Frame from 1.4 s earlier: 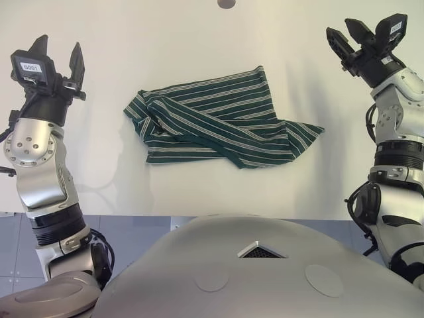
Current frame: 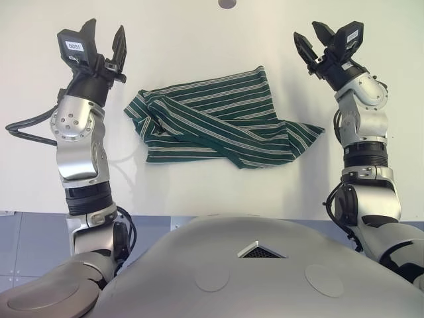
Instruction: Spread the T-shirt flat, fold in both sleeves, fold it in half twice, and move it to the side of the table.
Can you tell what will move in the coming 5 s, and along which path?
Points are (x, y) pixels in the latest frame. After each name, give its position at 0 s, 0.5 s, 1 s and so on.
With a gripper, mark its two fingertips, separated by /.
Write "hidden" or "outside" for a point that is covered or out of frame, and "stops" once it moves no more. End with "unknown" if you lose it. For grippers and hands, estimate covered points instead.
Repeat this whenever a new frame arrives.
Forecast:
green striped T-shirt: (217, 122) (217, 122) (217, 122) (217, 121) (216, 120) (216, 120) (218, 115) (216, 77) (222, 88) (216, 101) (215, 105)
left gripper: (95, 19)/(123, 25) (100, 32)/(126, 40) (104, 45)/(130, 54) (118, 71)/(135, 87) (142, 92)/(148, 115) (148, 102)/(149, 108) (134, 74)/(135, 78) outside (68, 0)/(70, 4) (54, 0)/(74, 1) (172, 119)/(183, 152)
right gripper: (294, 32)/(313, 22) (290, 80)/(301, 72) (285, 128)/(289, 123) (285, 148)/(285, 144) (286, 134)/(286, 130) (280, 136)/(280, 131) (311, 108)/(311, 103) outside outside (275, 0)/(291, 0) (274, 122)/(271, 99)

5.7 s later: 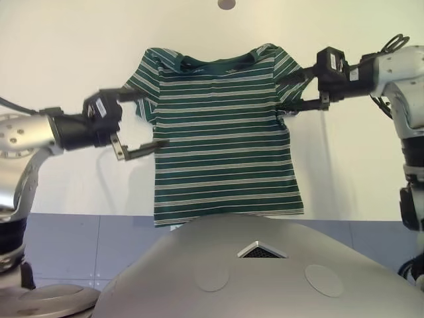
green striped T-shirt: (220, 134) (220, 134) (217, 126) (217, 125) (216, 124) (215, 124) (214, 123) (214, 126) (215, 128) stops
left gripper: (148, 94)/(170, 142) (162, 40)/(185, 53) (84, 10)/(126, 34) (90, 74)/(122, 79) (102, 85)/(124, 85) (111, 76)/(124, 77) (120, 68)/(124, 69) (139, 81)/(143, 83) (158, 94)/(162, 97) (173, 105)/(177, 112) (170, 109)/(180, 130)
right gripper: (276, 107)/(275, 82) (239, 83)/(240, 62) (238, 81)/(245, 62) (250, 65)/(263, 49) (261, 57)/(275, 44) (269, 51)/(284, 41) (278, 46)/(294, 38) (265, 53)/(277, 47) (253, 60)/(260, 55) (244, 73)/(247, 66) (246, 111)/(250, 87)

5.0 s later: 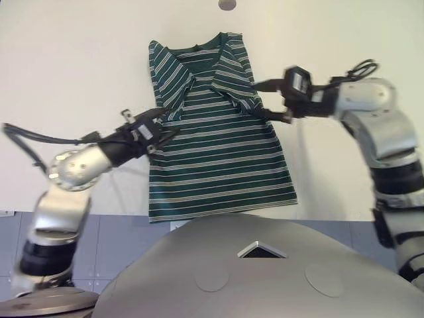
green striped T-shirt: (215, 131) (215, 132) (215, 132) (213, 130) (209, 126) (208, 73) (200, 69) (201, 78) (221, 81) (244, 85) (232, 100)
left gripper: (170, 109)/(180, 130) (144, 197)/(138, 217) (158, 208)/(154, 218) (155, 203)/(152, 207) (145, 184)/(144, 187) (125, 46)/(126, 49) (127, 38)/(128, 41) (100, 15)/(116, 21) (113, 31)/(132, 39) (136, 67)/(151, 82) (181, 123)/(182, 145)
right gripper: (246, 111)/(250, 87) (305, 203)/(293, 183) (300, 190)/(289, 170) (290, 191)/(283, 177) (277, 197)/(276, 193) (276, 30)/(277, 26) (257, 19)/(264, 9) (208, 68)/(211, 56) (215, 97)/(217, 86) (236, 82)/(238, 67) (237, 126)/(234, 110)

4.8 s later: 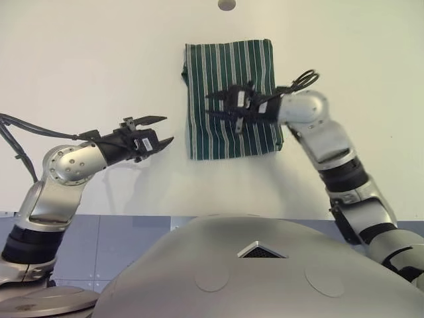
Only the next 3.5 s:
green striped T-shirt: (232, 100) (232, 101) (232, 101) (227, 115) (220, 111) (219, 105) (146, 70) (97, 75)
left gripper: (167, 118)/(174, 137) (201, 130)/(194, 156) (209, 136)/(201, 149) (200, 147)/(198, 152) (178, 99)/(178, 103) (182, 46)/(194, 58) (129, 69)/(135, 73) (70, 20)/(93, 23)
right gripper: (205, 111)/(205, 97) (285, 149)/(278, 129) (273, 147)/(268, 140) (272, 147)/(270, 142) (255, 83)/(255, 79) (258, 30)/(268, 17) (261, 43)/(272, 30) (314, 16)/(330, 11)

